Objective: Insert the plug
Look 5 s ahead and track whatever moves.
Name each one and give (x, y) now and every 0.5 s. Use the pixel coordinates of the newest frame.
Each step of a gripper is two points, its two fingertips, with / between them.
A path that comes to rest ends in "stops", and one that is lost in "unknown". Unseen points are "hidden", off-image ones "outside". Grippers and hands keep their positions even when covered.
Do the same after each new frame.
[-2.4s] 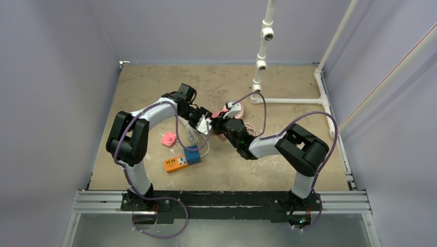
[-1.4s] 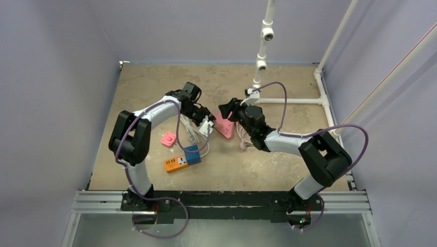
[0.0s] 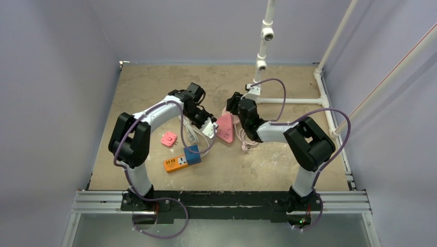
pink triangular power strip: (225, 128) (227, 130) (229, 134) (228, 142) stops
small salmon charger plug: hidden hidden hidden hidden hidden hidden (214, 107) (215, 105) (219, 104) (220, 100) (221, 99)
round pale pink socket: (231, 115) (231, 115) (228, 118) (227, 123) (224, 125) stops
robot's left gripper: (214, 125)/(211, 130) (217, 127)/(214, 131) (220, 130)/(217, 134) (218, 126)/(215, 131) (216, 115)/(215, 121) (210, 107)/(210, 111) (211, 107)/(210, 112) (211, 104)/(210, 109) (214, 92)/(215, 105) (217, 90)/(216, 105) (221, 94)/(219, 107)
robot's right gripper: (228, 100)/(237, 102) (228, 100)/(236, 102) (223, 103)/(229, 104) (219, 112)/(229, 114) (226, 98)/(238, 100) (230, 101)/(240, 89) (214, 104)/(219, 91) (214, 109)/(216, 103) (218, 107)/(220, 102) (221, 105)/(223, 100) (221, 103)/(222, 98)

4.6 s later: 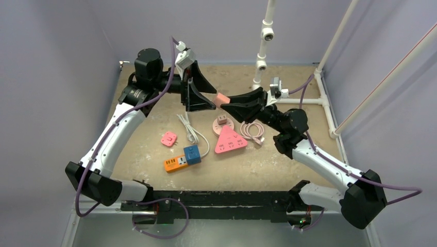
pink triangular power strip: (229, 141) (229, 141) (229, 141) (229, 141) (229, 141) (229, 141) (229, 141) (229, 141) (223, 136) (219, 128) (220, 129)
small salmon charger plug: (221, 100) (221, 98) (223, 102) (218, 108) (206, 110) (206, 110) (207, 110) (208, 109) (208, 108) hidden hidden
round pale pink socket: (223, 126) (223, 126) (223, 126) (223, 126) (223, 126) (223, 126) (223, 126) (223, 126) (220, 120) (225, 114) (229, 114)
robot's left gripper: (217, 92)/(216, 106) (221, 96)/(220, 106) (222, 100)/(221, 105) (218, 102)/(217, 108) (205, 107)/(205, 113) (205, 107)/(205, 113) (206, 108)/(206, 114) (207, 107)/(207, 113) (208, 107)/(208, 113) (206, 119)/(206, 125) (207, 129)/(205, 135)
robot's right gripper: (222, 104)/(223, 99) (221, 103)/(223, 98) (222, 107)/(223, 102) (227, 109)/(233, 91) (213, 96)/(229, 91) (209, 111)/(227, 107) (214, 115)/(230, 112) (217, 120)/(229, 117) (215, 112)/(222, 112) (223, 107)/(235, 113) (226, 108)/(241, 117)

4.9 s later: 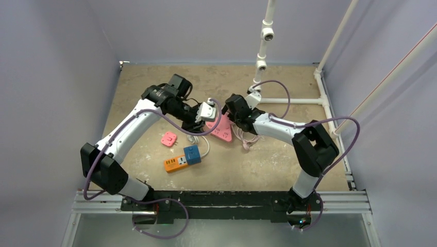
pink triangular power strip: (220, 129) (221, 130) (222, 128) (223, 129) (224, 131) (224, 134) (224, 137) stops
robot's left gripper: (206, 128)/(205, 134) (216, 130)/(214, 136) (214, 128)/(212, 134) (217, 130)/(215, 135) (218, 132)/(215, 138) (218, 134)/(216, 139) (221, 137)/(219, 142) stops
robot's right gripper: (226, 109)/(241, 118) (226, 92)/(241, 99) (219, 98)/(232, 101) (220, 104)/(232, 106) (222, 109)/(233, 112) (228, 115)/(240, 120) (219, 102)/(233, 106) (222, 105)/(236, 109) stops

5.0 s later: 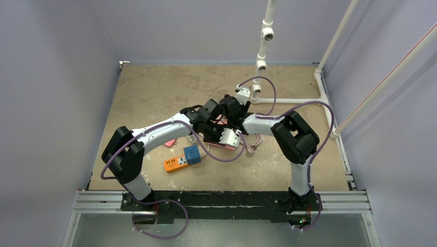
robot's left gripper: (221, 137)/(219, 142) (221, 136)/(220, 141) (221, 134)/(220, 139) (222, 134)/(220, 139) (221, 133)/(219, 138) (221, 133)/(219, 138) (222, 134)/(220, 139) (223, 135)/(221, 140) (224, 136)/(222, 141) (222, 136)/(220, 141) (220, 123)/(216, 141)

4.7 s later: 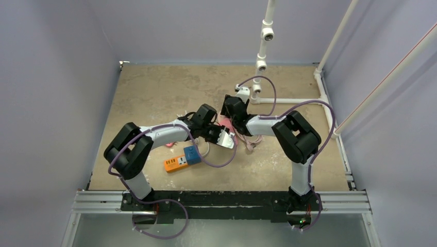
pink triangular power strip: (224, 131) (221, 129) (219, 128) stops
pink square plug adapter: (169, 139) (169, 139) (169, 139) (169, 139) (169, 139) (171, 138) (176, 132) (179, 107) (182, 108) (182, 105) (191, 99)
robot's left gripper: (222, 136)/(220, 141) (213, 124)/(209, 142) (208, 107)/(210, 128) (168, 115)/(179, 130) (156, 133)/(171, 143) (163, 139)/(170, 145) (169, 132)/(173, 141) (170, 101)/(172, 114) (178, 104)/(178, 117) (177, 102)/(176, 117) (176, 97)/(186, 121)
robot's right gripper: (224, 107)/(235, 109) (220, 106)/(237, 108) (219, 95)/(238, 97) (214, 92)/(234, 94) (213, 85)/(233, 88) (213, 86)/(231, 89) (204, 90)/(222, 92) (186, 97)/(200, 91) (171, 108)/(181, 101) (177, 110)/(179, 108) (189, 100)/(191, 98)

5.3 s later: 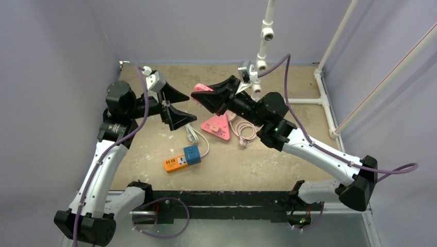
pink square plug adapter: (201, 91) (201, 94) (198, 97) (196, 104) (194, 115) (193, 117) (194, 111) (191, 104) (187, 98) (185, 94) (187, 104)
robot's left gripper: (190, 98)/(196, 116) (199, 99)/(198, 115) (201, 105)/(200, 110) (200, 113)/(199, 115) (196, 119)/(196, 122) (194, 122)/(194, 126) (195, 109)/(195, 131) (172, 81)/(186, 109) (174, 74)/(187, 102) (181, 82)/(189, 103) (187, 92)/(190, 111)
robot's right gripper: (193, 91)/(195, 89) (193, 94)/(194, 91) (186, 97)/(188, 95) (186, 101)/(192, 89) (191, 105)/(197, 93) (191, 116)/(196, 103) (193, 115)/(194, 112) (195, 88)/(196, 86) (188, 88)/(189, 87) (185, 92)/(186, 90) (181, 95)/(186, 90)

